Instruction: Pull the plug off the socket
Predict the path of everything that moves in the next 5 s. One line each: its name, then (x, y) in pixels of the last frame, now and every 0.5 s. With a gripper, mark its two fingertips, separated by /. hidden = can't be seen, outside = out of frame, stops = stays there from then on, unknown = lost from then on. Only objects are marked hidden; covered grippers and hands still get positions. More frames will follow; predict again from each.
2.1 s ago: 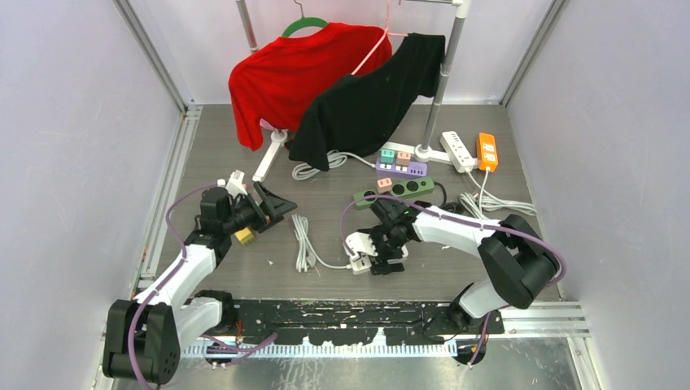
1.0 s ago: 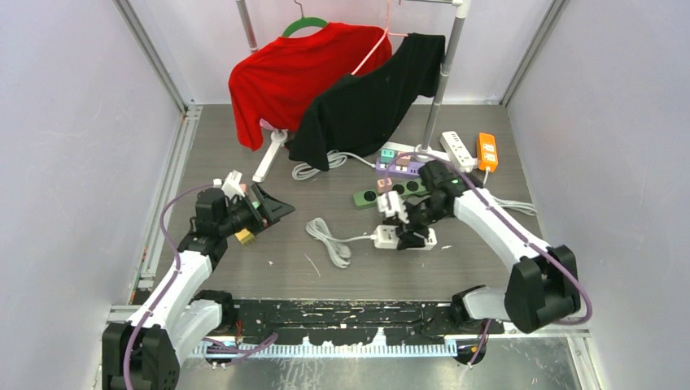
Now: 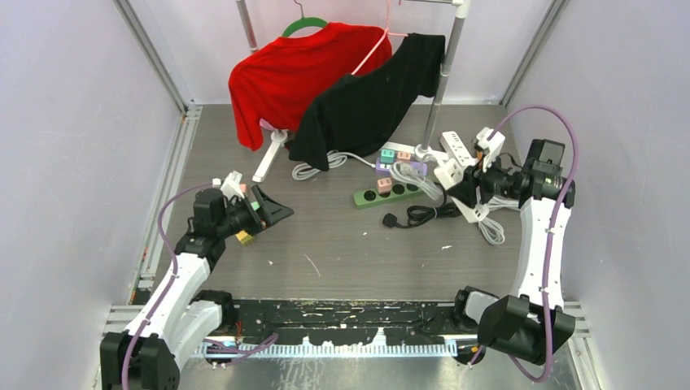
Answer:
white power strip: (461, 191) (468, 179) (467, 168) (464, 177) (454, 182) stops
robot's left gripper: (277, 220)/(292, 210) (278, 219)/(292, 210) (279, 221)/(292, 213) (280, 224)/(293, 215) (280, 223)/(293, 214) (282, 222)/(294, 212) (313, 224)/(331, 225) (340, 193)/(363, 206) (359, 188)/(374, 206) (362, 193)/(371, 206) (350, 208)/(358, 219)
robot's right gripper: (449, 190)/(460, 178) (476, 154)/(493, 153) (462, 153)/(478, 154) (457, 166)/(472, 168) (458, 162)/(482, 161) (421, 195)/(432, 176) (415, 201)/(424, 182) stops

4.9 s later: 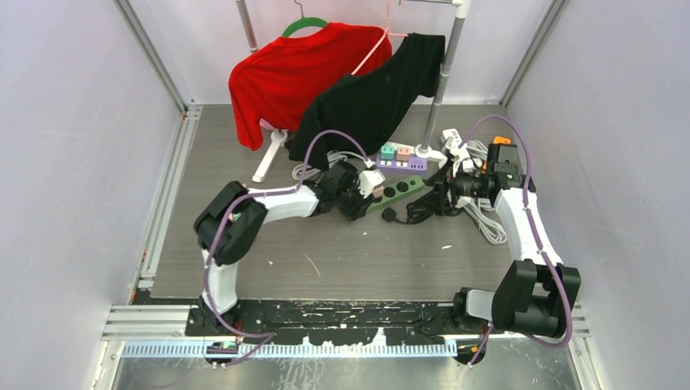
green power strip: (388, 195) (382, 216) (376, 238) (371, 246) (372, 247) (381, 245) (387, 244) (388, 244) (391, 244) stops
pink plug: (377, 191) (370, 214) (362, 238) (359, 242) (360, 243) (368, 241) (374, 239) (375, 239) (377, 240) stops
robot's left gripper: (357, 203)/(364, 214) (337, 242)/(346, 253) (342, 252)/(355, 270) (327, 245)/(345, 272) (332, 245)/(348, 274) (342, 240)/(356, 269) (349, 237)/(361, 263) (357, 246)/(362, 259) stops
robot's right gripper: (415, 202)/(425, 182) (403, 214)/(409, 192) (388, 248)/(381, 219) (375, 257)/(366, 229) (361, 255)/(356, 240) (369, 246)/(366, 237) (374, 247)/(370, 238) (374, 246)/(371, 236) (376, 246)/(373, 237) stops

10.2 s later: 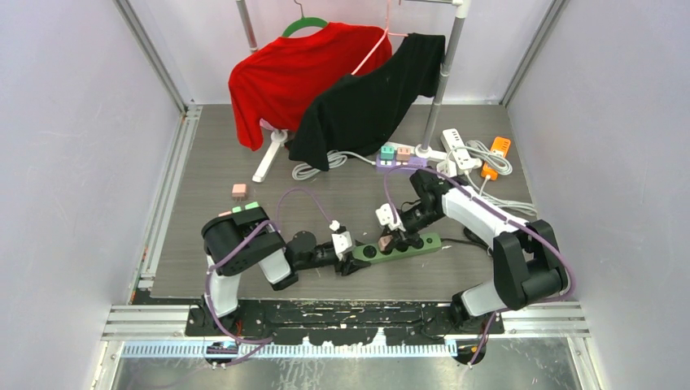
pink plug: (386, 243) (385, 241) (388, 242) (391, 239) (392, 232) (392, 225) (385, 202) (381, 197) (379, 197) (379, 198) hidden
robot's left gripper: (366, 246)/(370, 260) (370, 242)/(374, 256) (367, 243)/(371, 257) (366, 246)/(370, 260) (365, 246)/(369, 259) (359, 239)/(368, 262) (342, 209)/(363, 230) (337, 212)/(361, 225) (350, 199)/(376, 211) (364, 198)/(381, 208) (361, 204)/(372, 212)
robot's right gripper: (385, 249)/(381, 240) (393, 244)/(390, 234) (388, 243)/(385, 233) (384, 248)/(381, 239) (395, 247)/(391, 238) (391, 230)/(389, 221) (382, 200)/(385, 196) (377, 192)/(380, 193) (372, 196)/(375, 198) stops

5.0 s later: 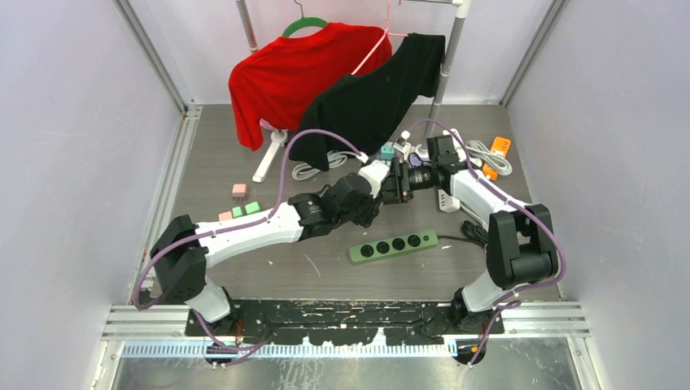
green power strip: (394, 246) (394, 246) (394, 246) (394, 246) (394, 246) (394, 246) (394, 246) (394, 243) (401, 226) (430, 194) (460, 176)
robot's left gripper: (364, 203)/(375, 210) (311, 226)/(323, 230) (264, 225)/(276, 220) (251, 230)/(265, 223) (247, 229)/(272, 217) (292, 175)/(318, 174) (314, 158)/(337, 165) (311, 160)/(332, 160) (308, 167)/(330, 168) stops
robot's right gripper: (370, 200)/(374, 202) (370, 203)/(379, 203) (370, 203)/(380, 203) (370, 204)/(380, 203) (372, 206)/(383, 203) (392, 227)/(394, 201) (406, 261)/(399, 232) (402, 257)/(396, 235) (400, 247)/(397, 232) (428, 200)/(436, 188) (460, 176)/(476, 174)

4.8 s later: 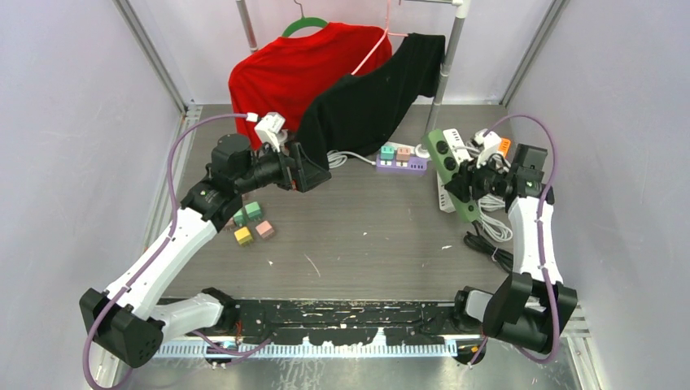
green power strip: (453, 177) (469, 176) (477, 177) stops
purple power strip with two plugs: (401, 161) (401, 161) (401, 161) (401, 161) (401, 161) (401, 162) (399, 165) (394, 180) (385, 213) (379, 243) (379, 252)
robot's left gripper: (308, 168)/(330, 173) (307, 167)/(329, 172) (305, 166)/(327, 171) (298, 162)/(321, 166) (291, 159)/(316, 163) (288, 159)/(313, 161) (289, 161)/(313, 162) (288, 161)/(312, 161) (288, 160)/(311, 161) (301, 159)/(317, 164) (325, 172)/(335, 188)
robot's right gripper: (446, 186)/(459, 179) (469, 174)/(484, 179) (468, 168)/(494, 178) (447, 160)/(473, 150) (413, 195)/(421, 170) (411, 182)/(420, 157) (409, 178)/(418, 158) (405, 195)/(407, 181) (402, 222)/(399, 207) (397, 249)/(390, 234) (398, 257)/(388, 227)

